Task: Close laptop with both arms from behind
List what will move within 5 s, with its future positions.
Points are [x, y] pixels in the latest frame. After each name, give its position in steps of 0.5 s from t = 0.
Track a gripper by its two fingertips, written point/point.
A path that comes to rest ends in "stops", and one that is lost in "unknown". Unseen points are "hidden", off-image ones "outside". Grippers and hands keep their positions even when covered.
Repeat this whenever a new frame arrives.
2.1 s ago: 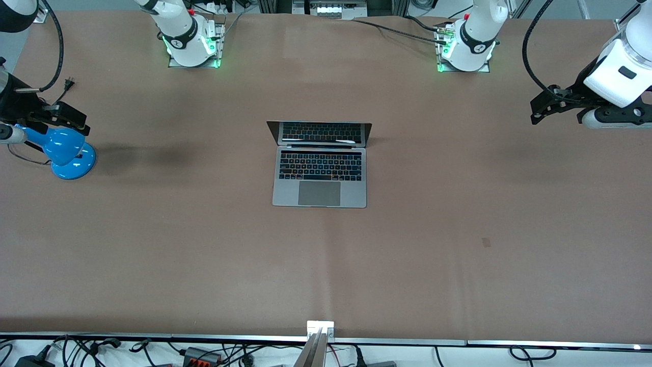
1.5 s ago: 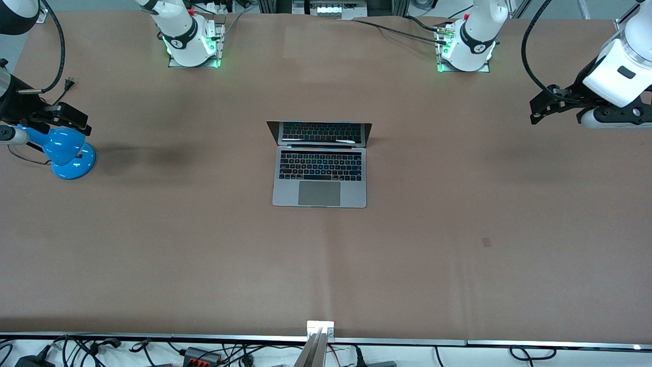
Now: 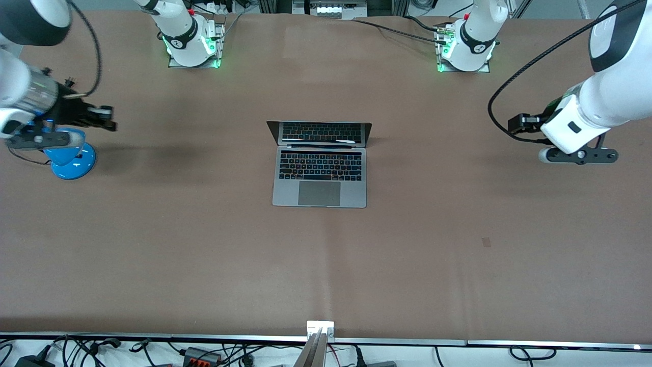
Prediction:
robot's left gripper: [511, 130]/[543, 131] [488, 97]/[491, 97] [429, 85]/[430, 85] [400, 66]/[401, 66] [376, 72]/[377, 72] [354, 94]/[354, 94] [348, 118]/[348, 118] [340, 137]/[340, 137] [347, 154]/[347, 154] [348, 168]/[348, 168] [342, 176]/[342, 176]
robot's right gripper: [116, 128]/[117, 128] [173, 124]/[173, 123] [216, 110]/[216, 110] [262, 103]/[263, 103] [278, 108]/[278, 108] [280, 118]/[280, 118] [285, 127]/[285, 127] [289, 139]/[289, 139] [291, 159]/[291, 159] [289, 177]/[289, 177] [289, 188]/[289, 188]

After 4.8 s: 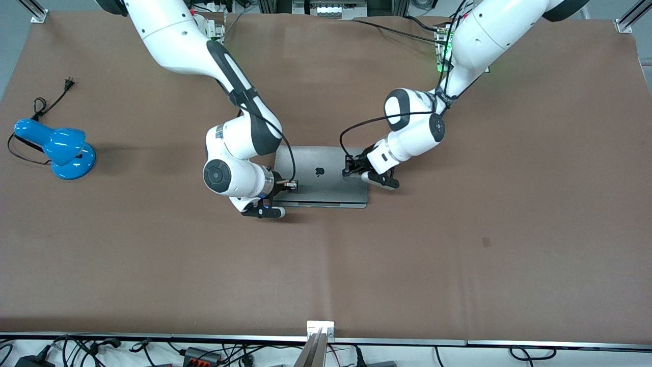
robot's left gripper: [343, 174]/[343, 174] [342, 177]/[342, 177] [342, 177]/[342, 177] [345, 180]/[345, 181] [352, 169]/[353, 169] [392, 167]/[395, 170] [441, 154]/[458, 168] [483, 140]/[514, 157] [526, 128]/[563, 142] [553, 129]/[598, 129] [554, 117]/[595, 116]
robot's right gripper: [289, 187]/[290, 187] [289, 188]/[289, 188] [289, 189]/[289, 189] [289, 192]/[290, 192] [262, 189]/[262, 189] [235, 184]/[240, 185] [173, 183]/[202, 187] [124, 179]/[159, 184] [70, 178]/[104, 184] [36, 174]/[74, 178] [37, 159]/[77, 163]

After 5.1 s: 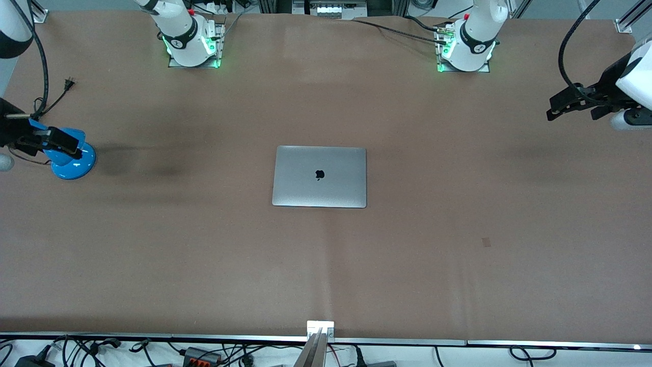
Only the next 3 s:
robot's left gripper: [550, 117]/[591, 116] [547, 116]/[588, 118] [545, 116]/[587, 118] [543, 115]/[584, 118] [539, 115]/[580, 118] stops
robot's right gripper: [38, 153]/[78, 157] [45, 135]/[85, 138] stops

